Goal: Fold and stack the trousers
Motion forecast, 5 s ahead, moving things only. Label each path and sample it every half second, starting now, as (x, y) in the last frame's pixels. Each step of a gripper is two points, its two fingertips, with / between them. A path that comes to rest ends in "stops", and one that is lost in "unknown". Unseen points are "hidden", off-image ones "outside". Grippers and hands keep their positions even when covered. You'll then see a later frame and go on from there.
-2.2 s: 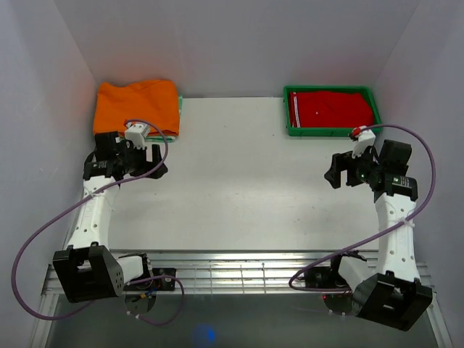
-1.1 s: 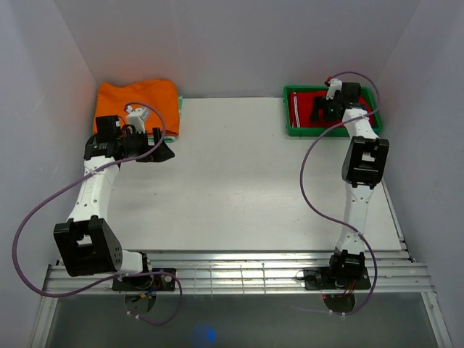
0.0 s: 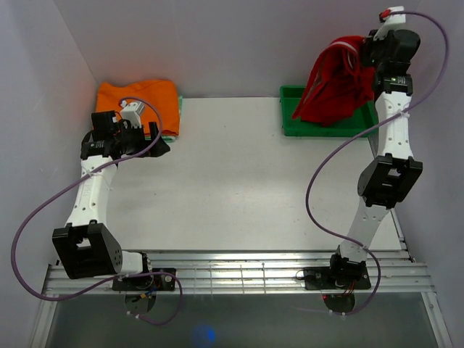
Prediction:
red trousers: (338, 83) (341, 39) (328, 123) (253, 180) (237, 183) (241, 181) (243, 180) (241, 182) (239, 181) (241, 176) (240, 176)
robot's left gripper: (150, 148)/(169, 148) (145, 141)/(166, 143) (153, 119)/(171, 135) (162, 149)/(178, 155) (159, 161)/(175, 160) (181, 178)/(192, 196) (187, 189)/(188, 191) (157, 158)/(157, 158) (155, 141)/(155, 141) (135, 147)/(151, 150) (149, 204)/(164, 205)
robot's right gripper: (361, 47)/(362, 47) outside (353, 46)/(354, 46) (225, 158)/(227, 157) (227, 131)/(240, 117) (264, 199)/(275, 185) (281, 190)/(281, 190) (335, 182)/(335, 182) (363, 183)/(363, 183) (352, 147)/(371, 134) (331, 194)/(344, 178)

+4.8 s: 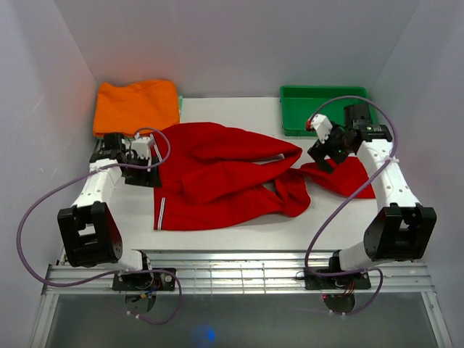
red trousers: (241, 176) (239, 176) (216, 183) (207, 192) (210, 193) (211, 193) (207, 189) (204, 185) (205, 185) (213, 189) (220, 192)
robot's left gripper: (145, 183)/(161, 185) (157, 209)/(161, 209) (131, 195)/(131, 195) (116, 199)/(116, 199) (115, 201)/(115, 201) (113, 202)/(113, 202) stops
robot's right gripper: (320, 168)/(333, 151) (334, 196)/(345, 179) (344, 183)/(344, 183) (366, 203)/(366, 203) (376, 205)/(376, 205) (372, 201)/(372, 201) (331, 167)/(331, 160) (401, 161)/(414, 139) (367, 176)/(372, 156) (355, 164)/(355, 163) (403, 185)/(403, 185)

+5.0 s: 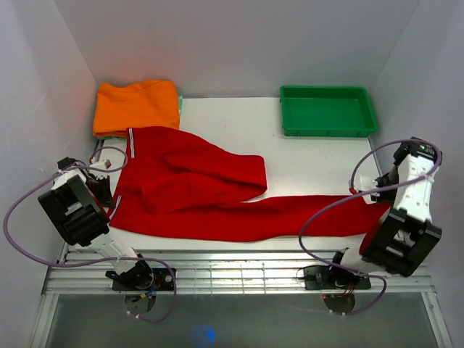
red trousers: (220, 192) (223, 192) (226, 191) (228, 191) (228, 191) (228, 190) (230, 188) (229, 195) stops
robot's left gripper: (115, 205)/(115, 205) (113, 205)/(113, 205) (114, 204)/(114, 204) (123, 205)/(123, 205) (129, 207)/(129, 207) (125, 207)/(125, 207) (105, 208)/(105, 208) (101, 212)/(101, 212) (86, 186)/(105, 189) (103, 173)/(120, 176) (101, 174)/(120, 176)
robot's right gripper: (395, 206)/(395, 206) (379, 192)/(378, 177) (294, 132)/(302, 112) (167, 178)/(176, 160) (156, 199)/(158, 181) (189, 156)/(189, 156) (335, 122)/(335, 122) (358, 157)/(362, 148) (398, 143)/(412, 120) (316, 152)/(333, 145) (325, 155)/(328, 155)

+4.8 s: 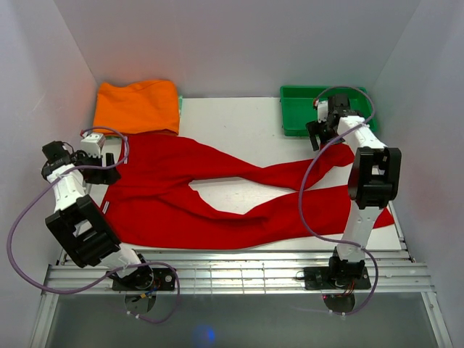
robot's left gripper: (102, 173)/(120, 176) (101, 173)/(118, 174) (108, 174)/(123, 173) (115, 179)/(128, 178) (168, 144)/(177, 164) (240, 177)/(231, 203) (263, 199)/(244, 210) (263, 218)/(247, 225) (258, 220)/(258, 220) (283, 184)/(283, 184) (278, 158)/(278, 158)
robot's right gripper: (315, 150)/(334, 145) (325, 147)/(325, 147) (349, 171)/(349, 171) (337, 188)/(337, 188) (278, 181)/(278, 181) (267, 184)/(267, 184) (254, 204)/(254, 204) (249, 201)/(249, 201) (254, 204)/(243, 183) (308, 163)/(314, 144) (298, 189)/(302, 171)

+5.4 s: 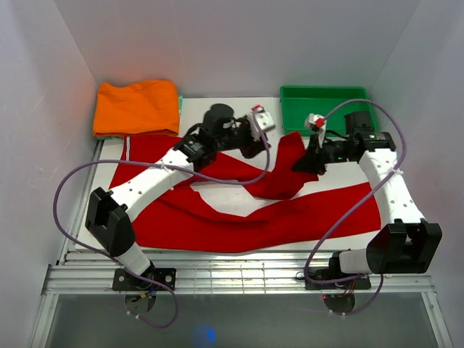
red trousers: (226, 197) (226, 197) (226, 198) (225, 198) (216, 201) stops
robot's left gripper: (263, 133)/(268, 144) (135, 149)/(144, 151) (117, 183)/(119, 182) (119, 176)/(132, 175) (233, 141)/(234, 167) (284, 162)/(278, 186) (304, 187)/(290, 210) (316, 193)/(302, 212) (308, 206)/(308, 206) (296, 191)/(281, 211) (315, 193)/(297, 214)
robot's right gripper: (291, 168)/(291, 168) (352, 154)/(352, 154) (372, 156)/(372, 156) (345, 163)/(345, 163) (320, 171)/(320, 171) (293, 202)/(293, 202) (301, 225)/(301, 225) (303, 231)/(303, 231) (305, 218)/(305, 218) (307, 222)/(307, 222) (301, 226)/(301, 226)

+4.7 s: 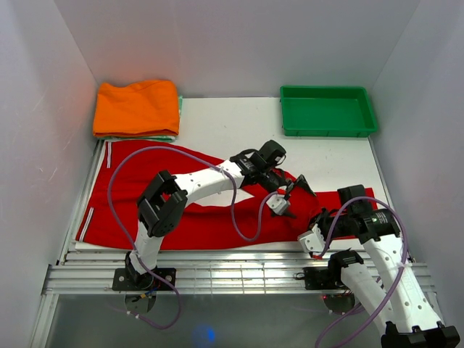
red trousers: (214, 202) (214, 202) (214, 202) (214, 196) (214, 196) (214, 196) (217, 195) (218, 195) stops
robot's left gripper: (316, 199)/(297, 218) (306, 222)/(298, 229) (299, 206)/(299, 206) (288, 168)/(288, 168) (287, 182)/(287, 182) (293, 191)/(293, 191) (299, 194)/(299, 194) (263, 161)/(271, 175) (166, 162)/(181, 172) (130, 164)/(143, 164) (111, 180)/(122, 176)
robot's right gripper: (301, 225)/(301, 225) (304, 222)/(304, 222) (310, 194)/(304, 172) (347, 171)/(367, 153) (325, 165)/(341, 168) (309, 187)/(319, 200) (305, 191)/(305, 191) (329, 159)/(329, 159) (335, 159)/(335, 159) (341, 146)/(341, 146) (363, 160)/(363, 160)

